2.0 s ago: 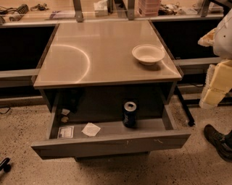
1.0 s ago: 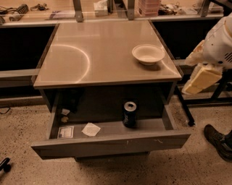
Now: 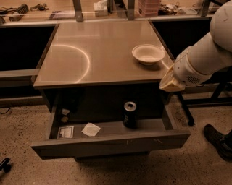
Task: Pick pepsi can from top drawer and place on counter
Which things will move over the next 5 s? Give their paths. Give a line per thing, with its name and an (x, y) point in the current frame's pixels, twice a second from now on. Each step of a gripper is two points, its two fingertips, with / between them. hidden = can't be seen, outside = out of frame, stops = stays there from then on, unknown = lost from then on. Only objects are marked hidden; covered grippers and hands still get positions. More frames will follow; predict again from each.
robot gripper: (160, 88)/(164, 78) (161, 92)/(166, 81) (161, 101)/(167, 89) (156, 105)/(163, 95) (151, 111)/(158, 96) (147, 117)/(153, 95) (142, 120)/(148, 96) (135, 122)/(140, 98) (130, 125)/(135, 100) (124, 125)/(128, 100) (119, 122)/(121, 100)

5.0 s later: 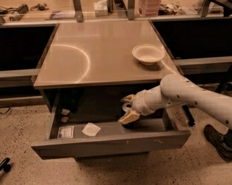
blue Pepsi can: (128, 116) (127, 117) (126, 117) (123, 113) (115, 100) (108, 85) (108, 73) (106, 65) (105, 57) (105, 58) (104, 60)
robot gripper: (119, 122)/(121, 100) (118, 119)/(119, 105) (117, 119)/(118, 106) (113, 115)/(113, 102) (103, 102)/(103, 88) (96, 89)/(96, 72) (94, 77)/(94, 60) (94, 66)/(96, 52) (94, 55)/(97, 44) (93, 56)/(97, 45) (93, 56)/(97, 46)

